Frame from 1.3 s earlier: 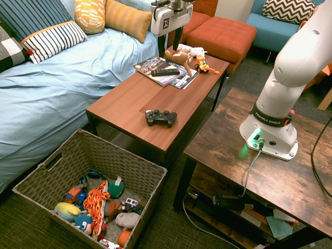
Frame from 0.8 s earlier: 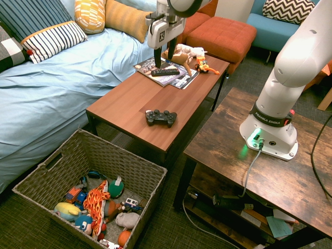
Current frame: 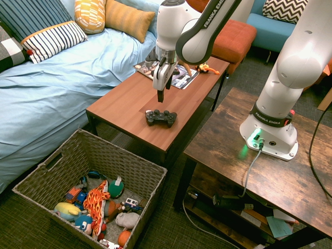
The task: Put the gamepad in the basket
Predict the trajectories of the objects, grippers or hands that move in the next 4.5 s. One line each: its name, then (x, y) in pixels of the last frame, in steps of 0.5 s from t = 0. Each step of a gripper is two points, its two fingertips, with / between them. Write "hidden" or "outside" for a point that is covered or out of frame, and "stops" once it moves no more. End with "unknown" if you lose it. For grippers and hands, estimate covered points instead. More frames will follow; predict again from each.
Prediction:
black gamepad: (161, 118) (161, 118) (161, 118) (161, 118) (161, 118) (160, 117) (149, 116) (123, 134) (106, 166) (106, 177)
gripper: (167, 89)/(161, 101) (168, 104)/(163, 116) (164, 107)/(158, 119) (164, 112)/(158, 123) (163, 113)/(157, 124) (160, 117)/(156, 123) (151, 109)/(146, 116) (116, 125)/(110, 135) (106, 167)/(101, 178) (105, 175)/(100, 186)

